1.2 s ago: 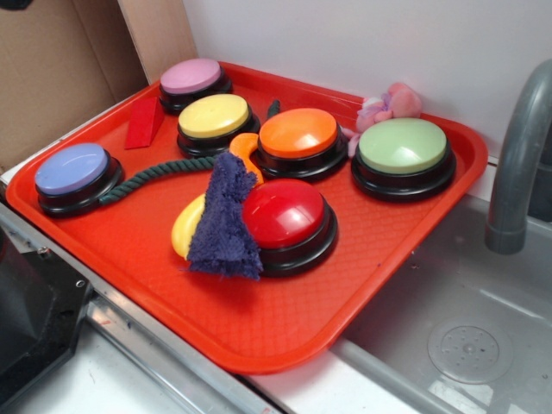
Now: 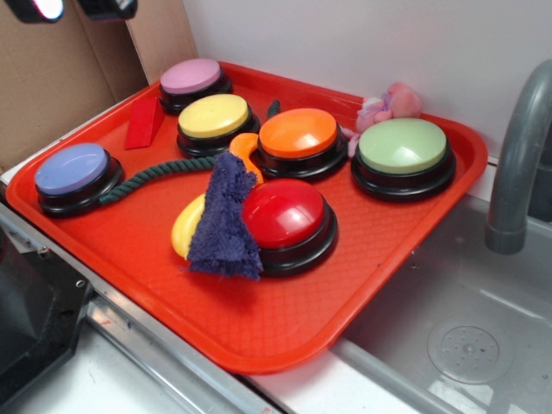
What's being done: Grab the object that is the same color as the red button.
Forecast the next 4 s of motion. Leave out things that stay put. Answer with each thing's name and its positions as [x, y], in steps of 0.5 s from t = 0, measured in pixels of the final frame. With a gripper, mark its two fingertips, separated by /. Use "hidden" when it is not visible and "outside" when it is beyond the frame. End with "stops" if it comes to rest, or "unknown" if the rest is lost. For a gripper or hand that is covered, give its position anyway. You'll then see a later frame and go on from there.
red wedge block: [144, 122] [144, 122] [144, 122] [144, 122] [144, 122] [141, 117] [132, 91] [123, 65] [93, 35]
robot's right gripper: [63, 23]/[122, 20] [102, 52]/[158, 42] [119, 87]/[171, 78] [117, 115]/[166, 106] [122, 124]/[171, 116] [133, 125]/[171, 119] [135, 124]/[172, 118] [121, 77]/[161, 72] [101, 36]/[140, 35]

